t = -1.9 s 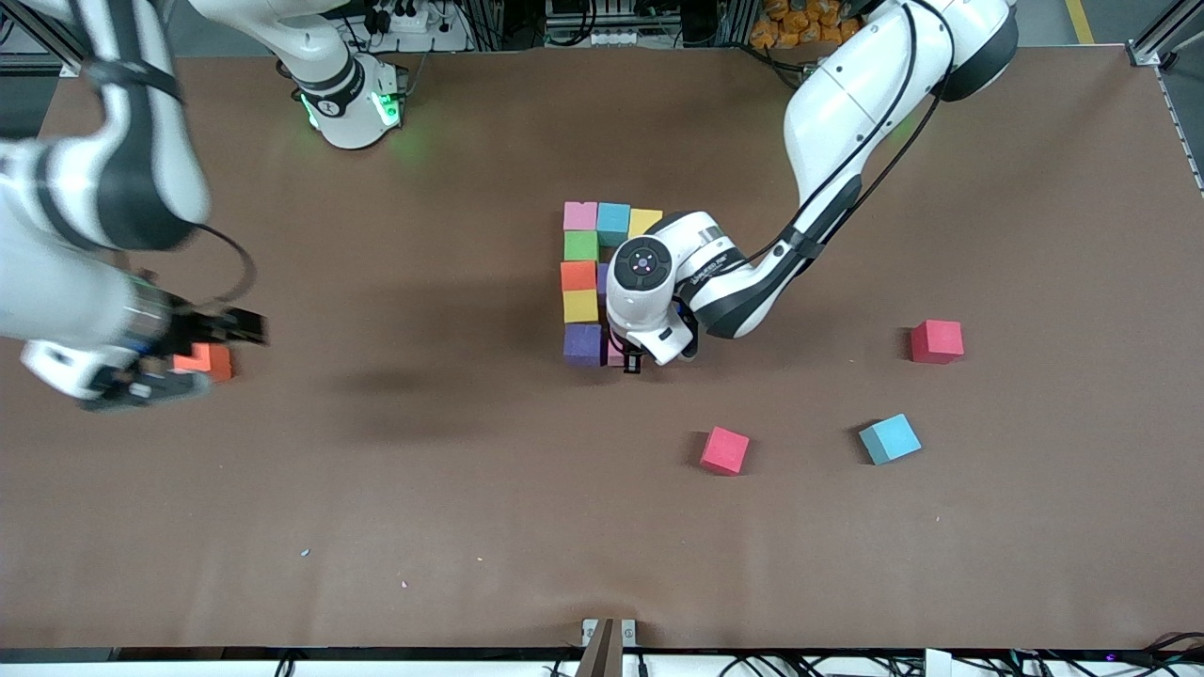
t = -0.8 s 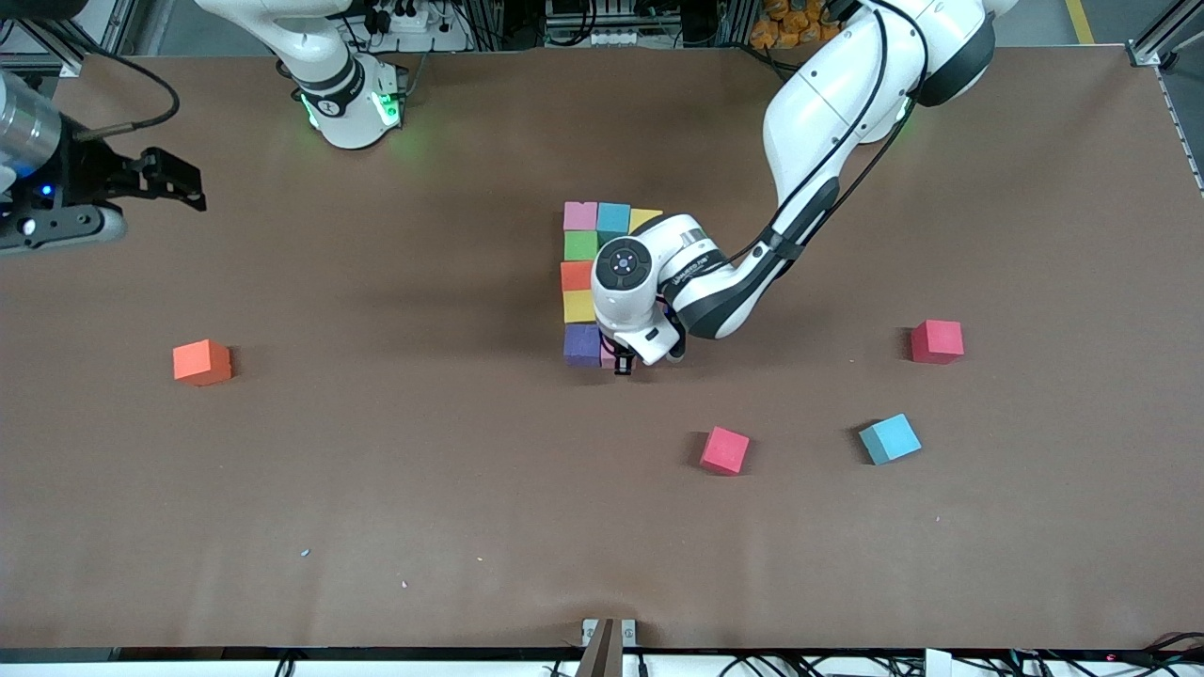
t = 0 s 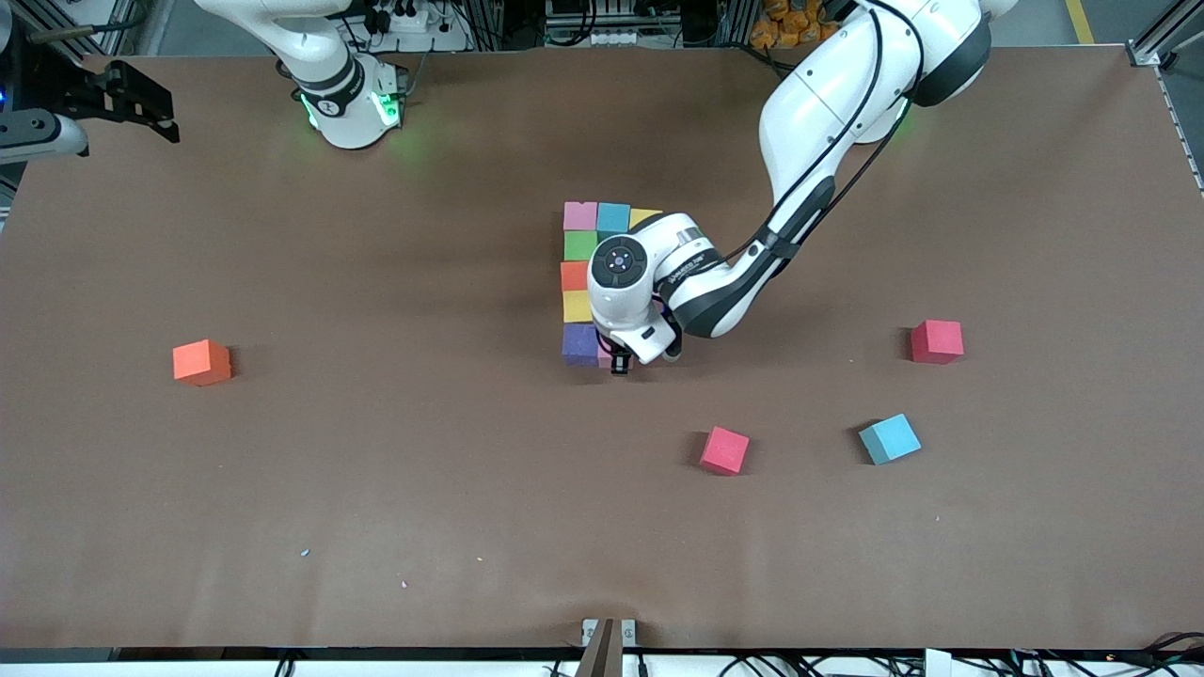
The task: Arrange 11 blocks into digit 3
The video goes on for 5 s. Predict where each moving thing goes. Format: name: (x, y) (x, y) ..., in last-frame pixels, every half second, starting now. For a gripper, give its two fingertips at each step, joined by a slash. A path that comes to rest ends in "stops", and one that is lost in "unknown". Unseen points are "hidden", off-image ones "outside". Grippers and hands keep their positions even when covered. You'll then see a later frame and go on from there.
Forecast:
red block: (724, 451) (724, 451) (724, 451) (724, 451) (724, 451) (724, 451) (724, 451) (724, 451) (724, 450) (726, 445) (705, 397)
robot's left gripper: (621, 367)/(622, 336) (623, 373)/(624, 327) (619, 354)/(619, 305) (670, 397)/(676, 346) (727, 439)/(744, 390) (729, 461)/(744, 413) (729, 477)/(740, 427) (724, 477)/(735, 429) (722, 477)/(730, 434) (729, 469)/(729, 436) (709, 416)/(706, 384)
robot's right gripper: (94, 149)/(177, 136) (105, 209)/(184, 199) (93, 219)/(174, 212) (41, 233)/(126, 231) (33, 236)/(120, 234) (25, 250)/(115, 247) (27, 249)/(117, 246) (33, 247)/(122, 243) (31, 248)/(122, 240) (10, 247)/(104, 239) outside/(85, 247)

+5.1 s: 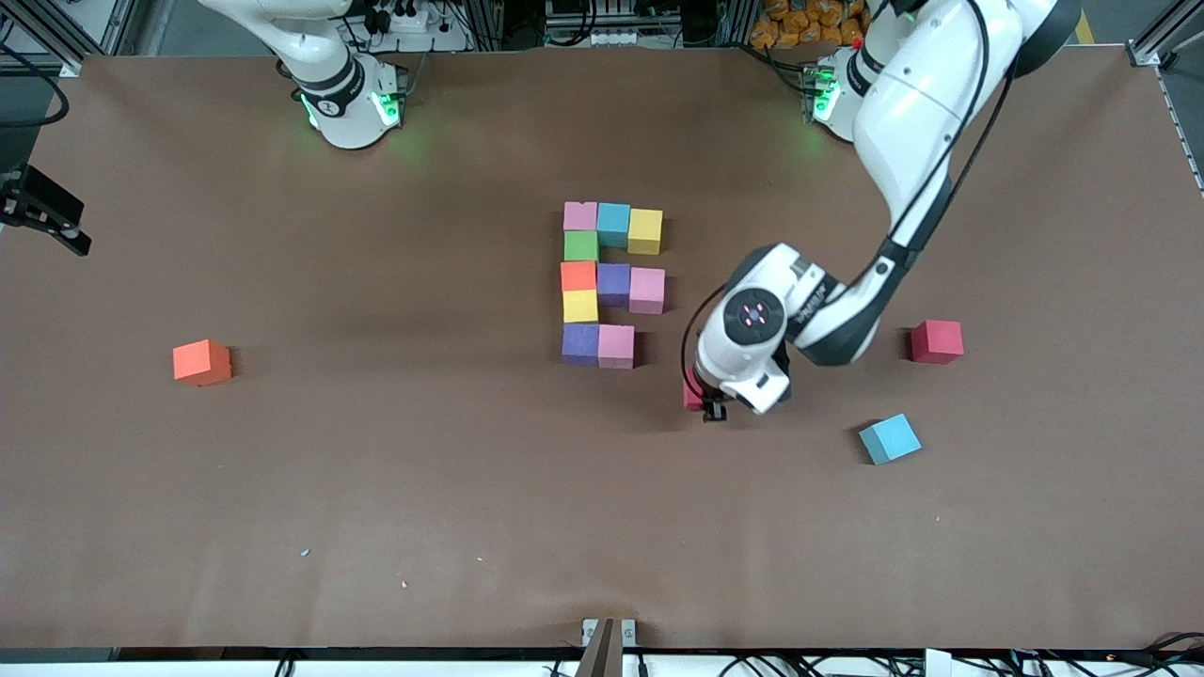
red block: (702, 389) (677, 361) (666, 351) (661, 350) stops
robot's left gripper: (706, 409)/(703, 377) (672, 377)/(672, 347) (667, 368)/(667, 338) (658, 368)/(660, 339) (657, 371)/(659, 343) (656, 370)/(658, 342) (652, 367)/(654, 338) (652, 368)/(654, 340) (653, 370)/(654, 339) (658, 379)/(659, 333) (682, 363)/(682, 314)
robot's right gripper: outside/(84, 249) (7, 265)/(96, 258) (35, 251)/(115, 251) stops

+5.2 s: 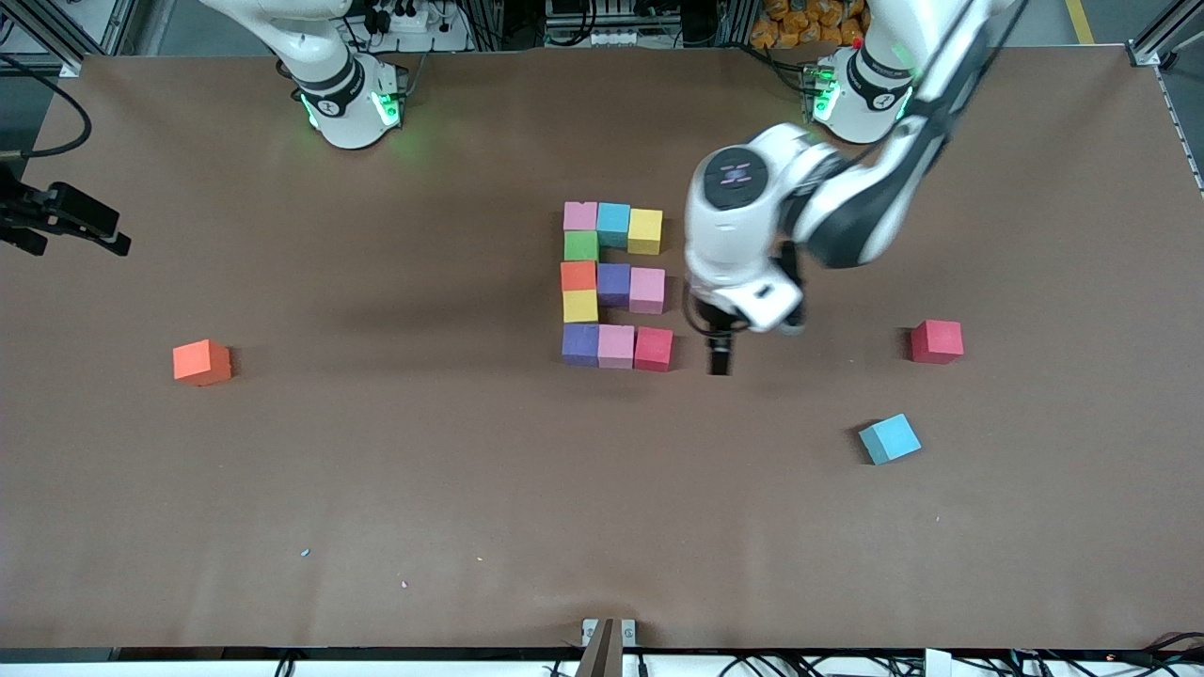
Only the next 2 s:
robot's left gripper: (716, 369)/(715, 317) (870, 363)/(873, 302) (946, 305)/(978, 248) (993, 241)/(1060, 210) (986, 206)/(1072, 204)

